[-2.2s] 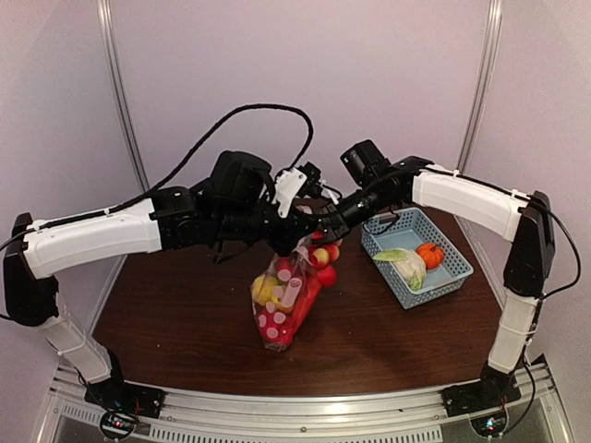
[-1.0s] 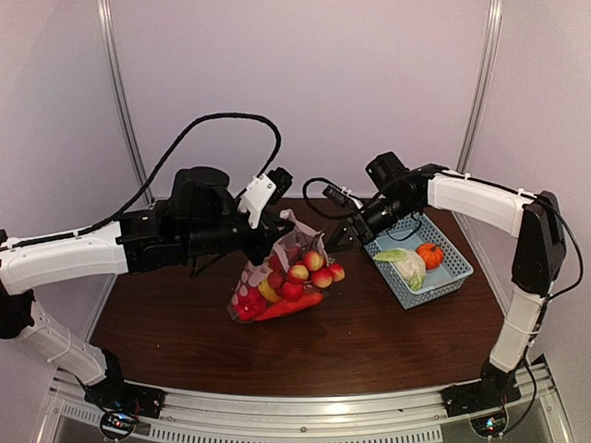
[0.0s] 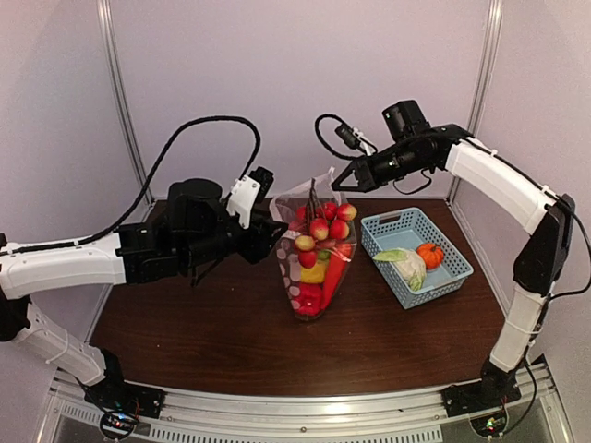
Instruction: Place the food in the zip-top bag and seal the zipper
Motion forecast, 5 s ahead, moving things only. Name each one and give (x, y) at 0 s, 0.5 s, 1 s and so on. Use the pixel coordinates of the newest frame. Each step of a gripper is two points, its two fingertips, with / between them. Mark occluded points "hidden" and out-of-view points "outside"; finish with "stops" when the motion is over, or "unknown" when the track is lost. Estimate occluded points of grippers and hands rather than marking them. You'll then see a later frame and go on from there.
clear zip-top bag: (314, 242) (331, 242) (336, 243) (334, 247) (327, 251) (322, 254) (322, 255) (332, 254) (311, 254) stops
bunch of red-yellow fruit: (320, 227) (336, 241) (333, 249) (322, 254) (315, 255) (307, 250) (304, 243) (316, 251) (295, 262) (299, 260) (300, 258)
orange toy carrot: (334, 274) (352, 256) (358, 249) (358, 251) (355, 256) (352, 261) (347, 266) (355, 265) (330, 276) (333, 278) (336, 278)
red toy bell pepper: (307, 299) (344, 276) (355, 270) (351, 275) (349, 282) (347, 288) (338, 293) (343, 293) (310, 304) (312, 306) (315, 305)
robot's left gripper: (269, 215)/(286, 226) (307, 205)/(319, 212) (316, 245)/(335, 249) (280, 234)/(303, 230) (292, 222)/(294, 222) (284, 196)/(287, 196) (287, 186)/(290, 186) (316, 210)/(318, 212) (297, 187)/(328, 199) (286, 235)/(314, 261) (265, 284)/(301, 300)
robot's right gripper: (333, 190)/(333, 190) (319, 199)/(319, 199) (316, 201)/(316, 201) (309, 207)/(309, 207) (309, 210)/(309, 210) (310, 211)/(310, 211) (313, 212)/(313, 212) (311, 200)/(311, 200) (316, 186)/(316, 186) stops

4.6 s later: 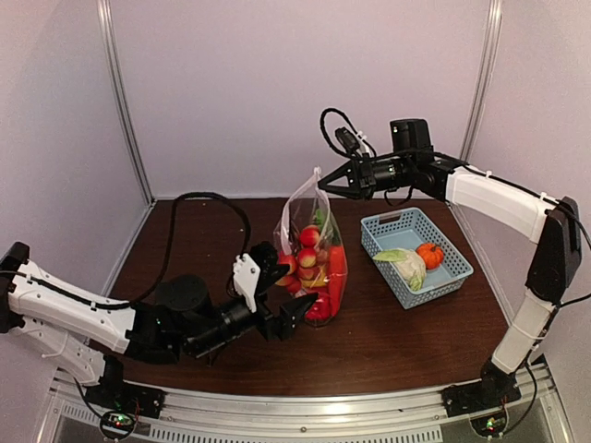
clear zip-top bag: (311, 252) (311, 252) (312, 252) (314, 250) (314, 259) (311, 266) (306, 253) (300, 261) (313, 265) (340, 258) (364, 244)
bunch of red-yellow fruit: (301, 258) (300, 258) (301, 258) (303, 257) (312, 258) (322, 253) (313, 244) (316, 234) (331, 224) (331, 230) (338, 227)
orange toy carrot: (336, 278) (336, 278) (337, 277) (338, 276) (332, 292) (327, 298) (318, 286) (311, 291) (323, 291) (345, 288) (362, 272)
red toy bell pepper: (316, 305) (315, 305) (315, 304) (317, 303) (312, 316) (310, 322) (294, 306) (283, 312) (300, 314) (325, 304) (359, 288)
robot's left gripper: (287, 266)/(315, 292) (262, 283)/(298, 296) (275, 283)/(301, 292) (286, 271)/(300, 275) (293, 255)/(305, 262) (308, 231)/(321, 238) (279, 232)/(294, 236) (285, 204)/(302, 208) (308, 197)/(323, 202) (303, 212)/(317, 215) (325, 202)/(343, 207)
robot's right gripper: (319, 187)/(319, 187) (319, 186)/(319, 186) (319, 186)/(319, 186) (319, 186)/(319, 186) (322, 191)/(322, 191) (310, 207)/(310, 207) (331, 184)/(331, 184) (323, 190)/(323, 190) (324, 188)/(324, 188) (325, 195)/(325, 195) (326, 169)/(326, 169)

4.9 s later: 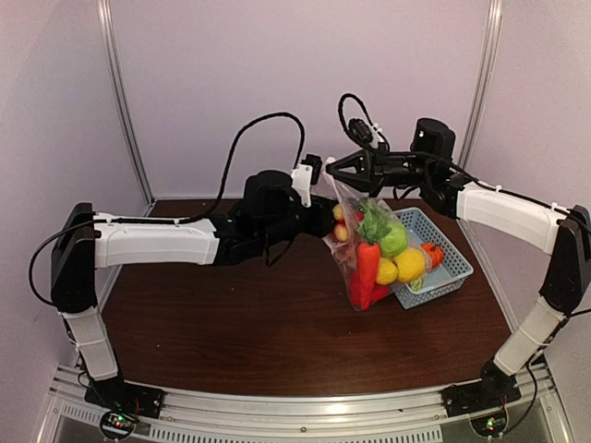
clear zip-top bag: (371, 246) (310, 229) (318, 234) (331, 239) (316, 232) (275, 241) (273, 243) (274, 244) stops
bunch of red-yellow fruit: (343, 227) (301, 227) (305, 237) (314, 245) (306, 242) (264, 253) (262, 255) (266, 256) (268, 257) stops
white toy cauliflower: (405, 267) (405, 267) (405, 267) (405, 267) (405, 267) (405, 267) (405, 267) (405, 267) (405, 267) (407, 262) (405, 224)
orange toy carrot: (368, 273) (317, 264) (331, 267) (348, 269) (336, 264) (273, 269) (268, 272) (271, 275) (273, 277) stops
red toy bell pepper: (368, 289) (293, 278) (310, 283) (333, 288) (312, 286) (241, 276) (235, 275) (239, 278) (241, 281) stops
robot's left gripper: (326, 203)/(343, 207) (295, 163)/(332, 171) (276, 222)/(297, 224) (278, 236)/(290, 235) (291, 226)/(292, 226) (280, 209)/(280, 209) (281, 223)/(281, 223) (280, 218)/(280, 218) (280, 218)/(280, 218) (280, 219)/(280, 219) (283, 223)/(283, 223)
robot's right gripper: (326, 172)/(326, 172) (335, 160)/(335, 160) (329, 170)/(329, 170) (323, 179)/(323, 179) (321, 176)/(321, 176) (334, 186)/(334, 186) (357, 182)/(373, 177) (413, 250)/(426, 236) (411, 273)/(420, 254) (401, 278)/(411, 254) (411, 233)/(420, 217)

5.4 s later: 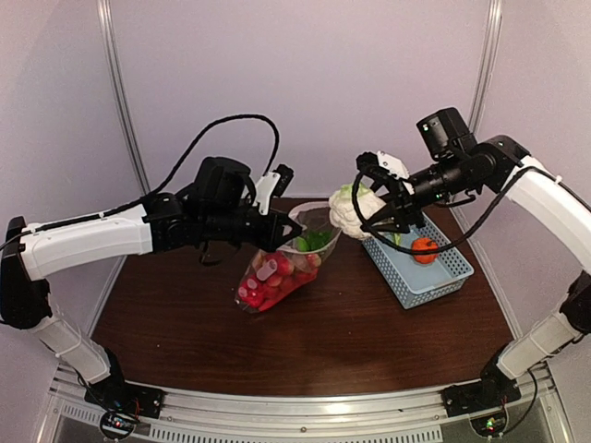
clear zip-top bag: (287, 258) (293, 269) (280, 272) (283, 271) (282, 270) (282, 269) (281, 268) (278, 265) (294, 254) (312, 245) (317, 244)
bunch of red-yellow fruit: (282, 272) (292, 280) (274, 285) (277, 282) (271, 283) (269, 283) (267, 282) (264, 279) (281, 275) (305, 267) (314, 264)
white toy cauliflower: (357, 211) (330, 218) (317, 258) (308, 246) (310, 254) (311, 258) (310, 260) (309, 262) (319, 240) (324, 215) (320, 212)
orange toy carrot: (286, 291) (296, 301) (285, 304) (288, 300) (283, 302) (281, 303) (280, 301) (277, 297) (295, 287) (322, 280) (332, 279)
red toy bell pepper: (251, 293) (259, 304) (248, 299) (248, 300) (245, 296) (244, 294) (243, 291) (241, 285) (262, 286) (288, 297) (298, 302)
robot's left gripper: (300, 231)/(300, 231) (304, 233)/(304, 233) (290, 236)/(290, 236) (290, 232)/(290, 232) (284, 239)/(284, 239) (283, 236)/(283, 236) (283, 238)/(283, 238) (281, 233)/(281, 233) (282, 233)/(282, 233) (299, 210)/(299, 210) (295, 214)/(314, 218)
robot's right gripper: (363, 227)/(361, 205) (335, 235)/(330, 212) (329, 271)/(318, 245) (313, 261)/(308, 221) (340, 190)/(355, 156) (330, 237)/(343, 224) (328, 249)/(342, 243) (325, 250)/(337, 251) (330, 234)/(330, 234) (347, 180)/(347, 180) (345, 183)/(345, 183)

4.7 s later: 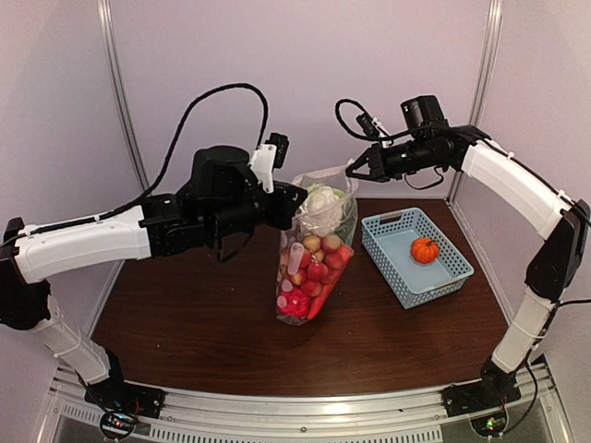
clear zip-top bag: (316, 245) (319, 244) (315, 245) (313, 245) (288, 231) (279, 248) (278, 254) (279, 258) (279, 258) (279, 258) (287, 259)
bunch of red-yellow fruit: (313, 262) (314, 267) (313, 272) (311, 273) (278, 255) (258, 258) (256, 263) (256, 264) (256, 264) (255, 263) (269, 272)
white toy cauliflower: (321, 209) (320, 215) (313, 221) (312, 223) (298, 212) (300, 241) (295, 259) (297, 265) (298, 265) (299, 265) (305, 263)
small orange pumpkin: (424, 250) (424, 250) (424, 250) (424, 250) (424, 250) (424, 250) (424, 250) (423, 251) (421, 236) (375, 217) (328, 231)
orange toy carrot: (330, 281) (334, 277) (333, 275) (330, 273) (296, 262) (271, 274) (264, 280) (263, 282) (263, 282) (262, 282) (277, 289)
red toy bell pepper: (294, 304) (303, 300) (304, 302) (304, 302) (256, 280) (236, 272) (236, 271) (236, 270) (236, 270) (236, 270) (250, 282)
robot's left gripper: (303, 194)/(303, 194) (284, 207)/(308, 212) (295, 186)/(304, 188) (297, 202)/(303, 203) (288, 165)/(288, 165) (296, 205)/(297, 205) (294, 212)/(294, 212) (299, 217)/(299, 217) (300, 218)/(301, 218) (302, 218)/(303, 218) (307, 214)/(307, 214)
robot's right gripper: (348, 174)/(348, 174) (338, 183)/(338, 183) (329, 183)/(329, 183) (330, 183)/(330, 183) (343, 154)/(346, 155) (414, 212)/(426, 208) (427, 251)/(442, 244) (410, 252)/(433, 242) (412, 250)/(430, 241) (366, 206)/(374, 191) (315, 253)/(315, 229)

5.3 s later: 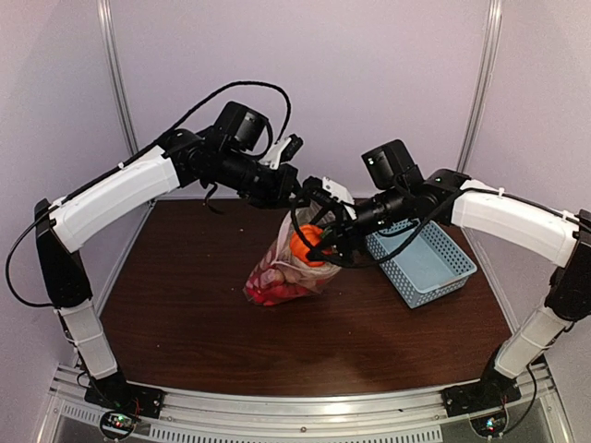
clear zip-top bag: (294, 260) (286, 262) (289, 261) (292, 262) (292, 263) (293, 260) (291, 256) (298, 243) (303, 241) (309, 242) (314, 243)
bunch of red-yellow fruit: (280, 279) (275, 277) (273, 281) (274, 282) (274, 282) (275, 282) (275, 279) (277, 268) (284, 265) (292, 265) (300, 266)
white toy cauliflower: (309, 262) (309, 255) (312, 258) (315, 259) (316, 258) (318, 256) (311, 255) (316, 238) (321, 239) (324, 244) (328, 250)
small orange pumpkin: (310, 245) (308, 231) (300, 234) (301, 236) (302, 237) (297, 238) (296, 234) (297, 208) (297, 211) (296, 222) (296, 233)
orange toy carrot: (290, 293) (287, 293) (282, 298) (283, 300) (284, 300) (284, 299) (283, 295) (294, 291) (300, 288) (304, 285) (307, 282)
red toy bell pepper: (261, 292) (256, 294) (249, 297) (250, 298) (249, 298) (249, 298) (249, 296) (257, 297) (266, 292) (275, 286) (284, 280)
robot's left gripper: (308, 203)/(308, 203) (307, 203)/(307, 203) (297, 202)/(297, 202) (299, 206)/(299, 206) (293, 205)/(303, 204) (289, 263)/(313, 276) (285, 257)/(286, 258) (263, 175)/(264, 175) (259, 226)/(260, 226) (265, 196)/(289, 233) (284, 209)/(308, 256)
robot's right gripper: (307, 256)/(309, 230) (300, 247)/(311, 215) (315, 211)/(325, 175) (321, 229)/(329, 209) (317, 213)/(317, 213) (321, 208)/(321, 208) (323, 205)/(323, 205) (334, 161)/(334, 161) (341, 193)/(341, 193) (341, 203)/(341, 203) (341, 206)/(341, 206)

